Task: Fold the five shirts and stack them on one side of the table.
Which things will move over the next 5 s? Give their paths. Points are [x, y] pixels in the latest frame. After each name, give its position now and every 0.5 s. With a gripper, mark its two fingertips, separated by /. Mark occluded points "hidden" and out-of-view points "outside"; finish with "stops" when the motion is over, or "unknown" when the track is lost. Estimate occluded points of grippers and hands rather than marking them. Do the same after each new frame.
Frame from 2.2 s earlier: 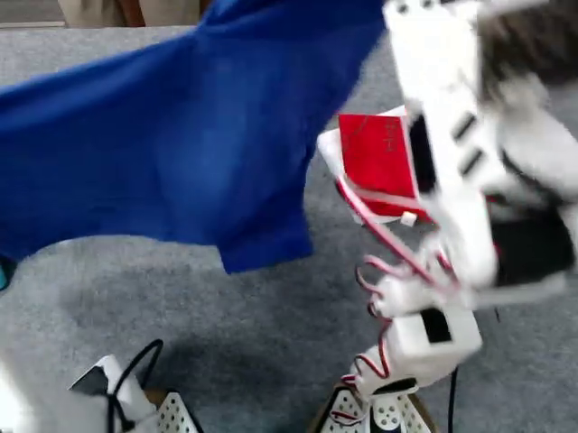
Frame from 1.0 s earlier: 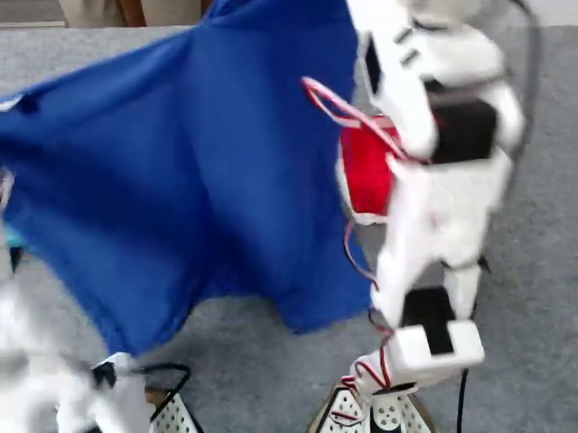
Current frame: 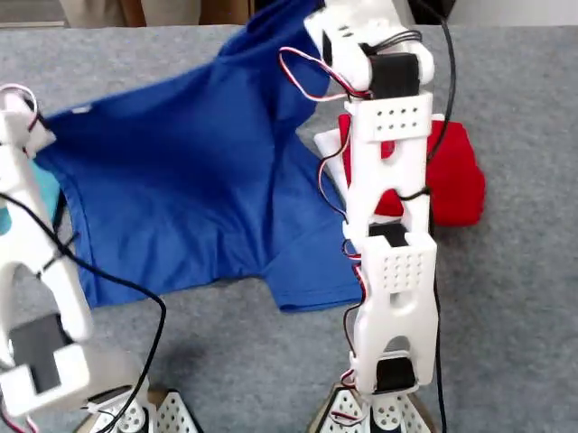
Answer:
blue printed shirt: [206, 180] [213, 196] [220, 212] [226, 225] [226, 225] [226, 225] [226, 225] [226, 225] [226, 225] [218, 226] [207, 225]
left gripper: [40, 140]/[42, 143] [54, 179]/[57, 182] [68, 218]/[71, 221] [80, 251]/[83, 254] [84, 262]/[87, 264] [88, 273]/[91, 275] [75, 251]/[84, 250] [58, 220]/[73, 217] [77, 202]/[98, 196] [74, 198]/[85, 193] [61, 204]/[66, 201]
right gripper: [316, 14]/[321, 12] [322, 74]/[327, 72] [328, 134]/[333, 132] [334, 190]/[339, 187] [340, 230]/[345, 226] [346, 269]/[352, 265] [345, 271]/[353, 264] [342, 264]/[353, 255] [289, 187]/[306, 180] [274, 161]/[285, 156] [286, 148]/[292, 146]

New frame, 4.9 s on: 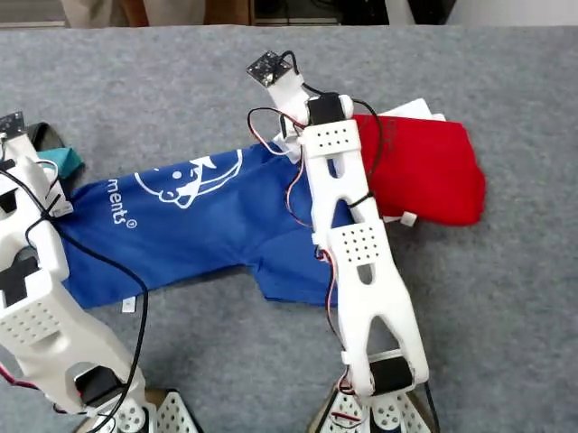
blue printed shirt: [208, 226] [206, 224] [206, 224] [199, 220] stops
left gripper: [61, 206]/[66, 203] [61, 197]/[66, 194] [66, 200]/[74, 196] [51, 199]/[55, 195] [33, 190]/[39, 187] [60, 223]/[66, 220] [75, 248]/[80, 245] [78, 256]/[83, 254] stops
right gripper: [286, 152]/[292, 150] [287, 132]/[293, 129] [260, 147]/[277, 141] [286, 156]/[293, 153] [285, 140]/[292, 136] [284, 178]/[292, 171] [287, 258]/[292, 243] [289, 310]/[291, 289] [285, 313]/[287, 292] [283, 307]/[284, 301] [285, 294]/[286, 289]

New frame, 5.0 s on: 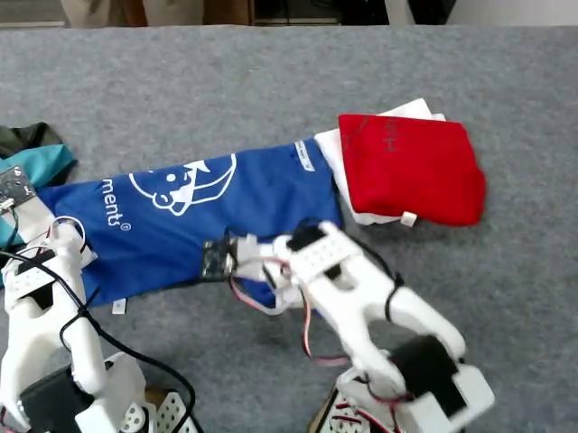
blue printed shirt: [198, 223] [191, 221] [189, 220] [188, 218] [188, 218] [188, 218] [188, 219] [188, 218] [210, 212] [235, 207] [255, 202]
left gripper: [79, 255]/[83, 253] [79, 255]/[83, 253] [79, 255]/[83, 253] [79, 255]/[83, 253] [70, 257]/[76, 251] [25, 263]/[42, 245] [44, 266]/[63, 253] [55, 253]/[60, 248] [118, 223]/[123, 221] [180, 192]/[185, 192] [257, 186]/[262, 186]
right gripper: [285, 294]/[286, 289] [270, 231]/[270, 226] [259, 208]/[259, 202] [253, 196]/[253, 190] [273, 230]/[272, 220] [308, 258]/[307, 253] [311, 259]/[310, 253] [311, 259]/[310, 253] [309, 251]/[309, 246] [318, 231]/[321, 226] [406, 191]/[411, 189]

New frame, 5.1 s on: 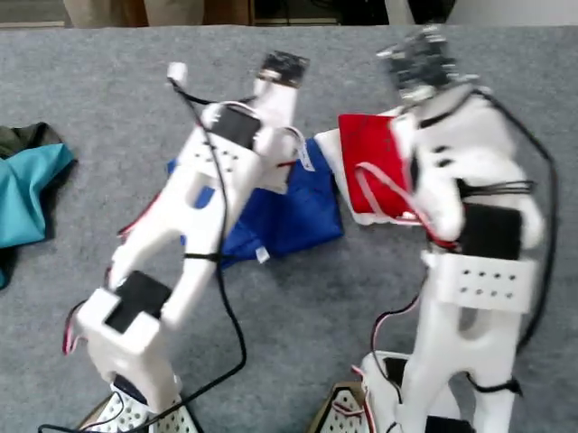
left gripper: [274, 186]/[278, 187] [310, 185]/[314, 187] [322, 187]/[331, 190] [215, 136]/[232, 138] [204, 165]/[223, 165] [204, 161]/[217, 162] [193, 163]/[199, 163] [189, 163]/[197, 163] [184, 165]/[192, 165] [177, 167]/[187, 166] [168, 181]/[178, 180]
right gripper: [424, 185]/[430, 183] [474, 187]/[480, 186] [474, 187]/[480, 186] [344, 176]/[355, 169] [298, 163]/[312, 155] [315, 144]/[321, 140] [275, 161]/[284, 156] [306, 147]/[315, 143] [321, 178]/[331, 173] [332, 220]/[344, 212] [336, 255]/[354, 244]

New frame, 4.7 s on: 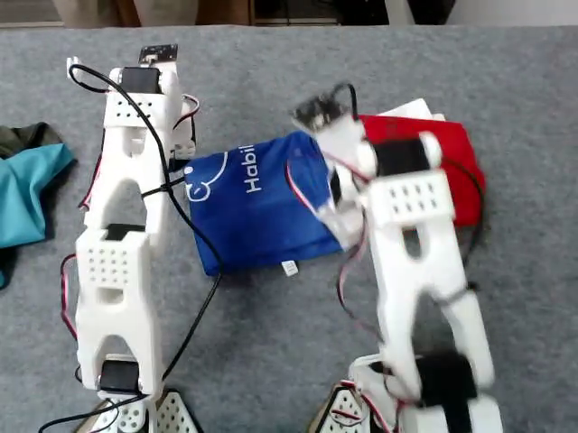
blue printed shirt: [265, 203] [263, 203] [260, 204] [260, 204] [260, 204] [260, 203] [261, 201] [261, 199] [272, 165] [331, 131] [390, 123]
left gripper: [174, 168]/[185, 167] [164, 199]/[176, 193] [152, 223]/[165, 219] [143, 221]/[157, 216] [152, 204]/[170, 196] [166, 189]/[189, 176] [185, 184]/[207, 169] [200, 180]/[205, 176] [217, 137]/[222, 134] [265, 116]/[270, 114] [316, 116]/[322, 114]
right gripper: [337, 236]/[349, 228] [322, 247]/[343, 238] [298, 226]/[325, 220] [294, 225]/[317, 219] [298, 224]/[312, 220] [303, 222]/[309, 220] [306, 222]/[312, 220] [306, 222]/[312, 220] [317, 179]/[322, 178] [380, 154]/[386, 154] [440, 155]/[446, 156]

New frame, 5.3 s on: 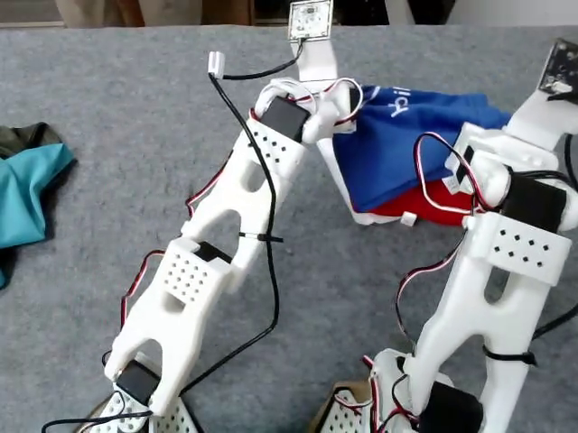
blue printed shirt: [413, 142] [409, 189] stops
teal shirt: [14, 203] [14, 203] [14, 203] [14, 203] [14, 206] [17, 203] [157, 232] [164, 239] [172, 247] [182, 244] [215, 226]
left gripper: [344, 128]/[350, 126] [343, 132]/[363, 124] [247, 127]/[270, 118] [38, 143]/[60, 133] outside outside [212, 304]/[218, 306] [117, 295]/[126, 290] [22, 287]/[35, 273] [24, 290]/[38, 276] [73, 257]/[86, 244]
right gripper: [461, 174]/[467, 177] [461, 176]/[466, 179] [447, 176]/[460, 182] [395, 185]/[412, 186] [354, 188]/[372, 188] [354, 191]/[372, 191] [354, 191]/[372, 191] [259, 215]/[272, 212] [164, 238]/[172, 232] [221, 171]/[227, 168] [283, 147]/[288, 145]

